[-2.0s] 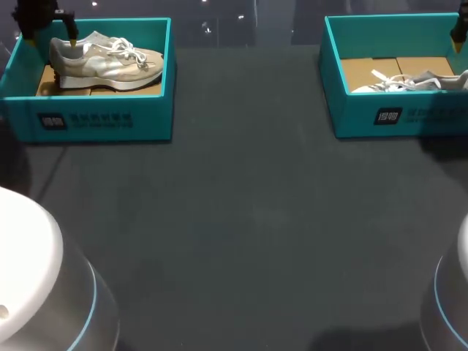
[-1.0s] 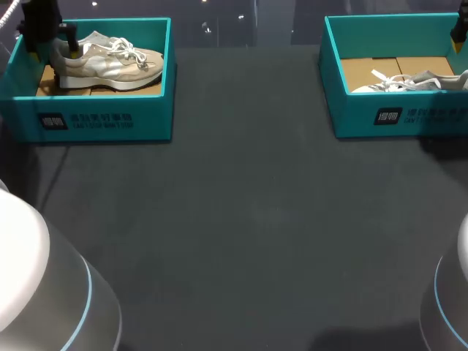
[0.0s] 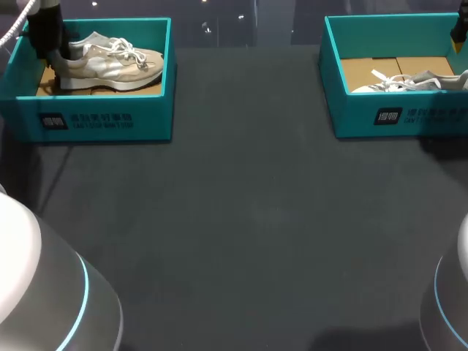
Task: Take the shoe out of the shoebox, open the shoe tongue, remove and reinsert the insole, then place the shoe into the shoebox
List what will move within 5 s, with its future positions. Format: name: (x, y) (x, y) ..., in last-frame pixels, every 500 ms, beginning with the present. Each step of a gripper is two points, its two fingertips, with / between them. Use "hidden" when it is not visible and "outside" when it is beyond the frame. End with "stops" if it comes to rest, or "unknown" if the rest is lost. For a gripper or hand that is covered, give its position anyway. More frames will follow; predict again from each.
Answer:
beige and white sneaker: (107, 64) (102, 58) (97, 50) (90, 36) (86, 20) (101, 7) (127, 23) (160, 58) (192, 93) (222, 142) (247, 178)
robot's left gripper: (64, 67)/(50, 66) (58, 67)/(52, 67) (45, 58)/(39, 58) (40, 43)/(34, 43) (32, 24)/(26, 24) (35, 4)/(29, 3) outside (81, 24)/(73, 23) (115, 82)/(106, 80) (144, 133)/(136, 131) (171, 162)/(164, 160)

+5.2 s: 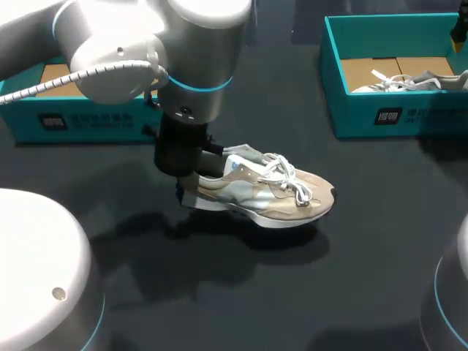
beige and white sneaker: (256, 189) (263, 210) (267, 220) stops
robot's left gripper: (180, 173)/(173, 171) (191, 197)/(184, 195) (198, 207)/(191, 206) (199, 213)/(193, 211) (212, 212)/(184, 207) (200, 179)/(157, 183) (191, 163)/(150, 176) (169, 151)/(136, 173) (158, 157)/(138, 182) (155, 167)/(139, 192) (152, 182)/(141, 208)

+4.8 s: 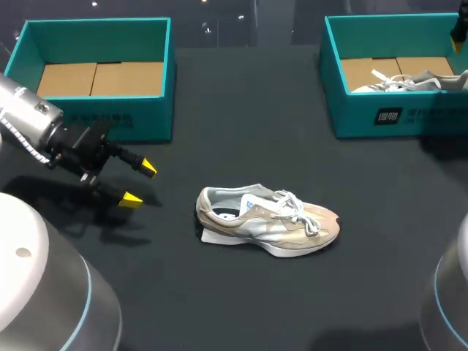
robot's left gripper: (153, 177)/(141, 203) (154, 188)/(143, 217) (160, 189)/(150, 219) (166, 191)/(156, 221) (177, 194)/(167, 225) (189, 197)/(181, 227) (198, 198)/(192, 229) (207, 199)/(202, 230) (216, 200)/(211, 231) (224, 203)/(219, 235) (230, 206)/(225, 235)

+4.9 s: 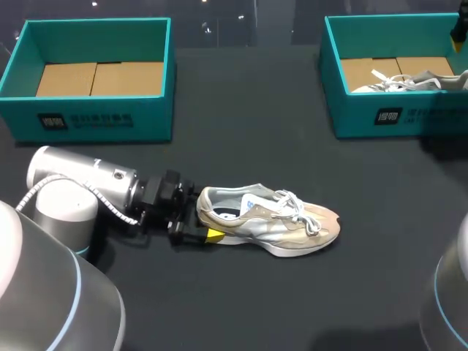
robot's right gripper: (456, 51)/outside (456, 51)/outside (456, 51)/outside (456, 51)/outside (456, 51)/outside (419, 57)/(462, 56) (353, 94)/(399, 95) (297, 123)/(345, 127) (259, 147)/(305, 151) (242, 172)/(287, 172) (231, 190)/(274, 186)

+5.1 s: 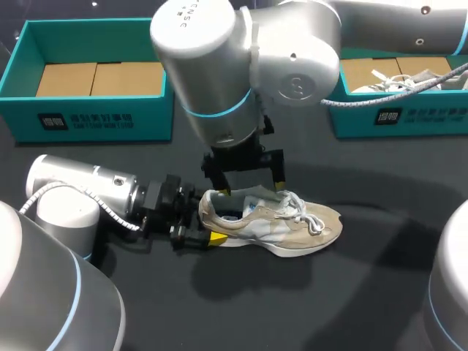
robot's right gripper: (230, 193)/(273, 187) (231, 205)/(272, 195) (237, 210)/(275, 197) (243, 214)/(274, 201) (255, 212)/(271, 205) (258, 207)/(272, 202) (269, 200)/(270, 200) (298, 190)/(299, 190) (318, 189)/(320, 189) (316, 195)/(332, 193) (319, 204)/(337, 202)

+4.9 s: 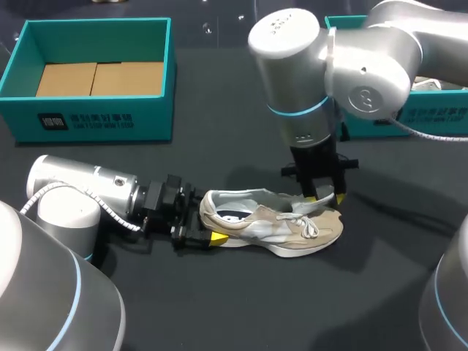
robot's right gripper: (318, 203)/(335, 201) (327, 186)/(346, 183) (305, 152)/(320, 146) (267, 153)/(267, 153) (264, 158)/(264, 158) (257, 181)/(257, 181) (254, 183)/(254, 183) (238, 192)/(238, 192) (238, 201)/(238, 201) (241, 207)/(241, 207) (246, 212)/(246, 212)

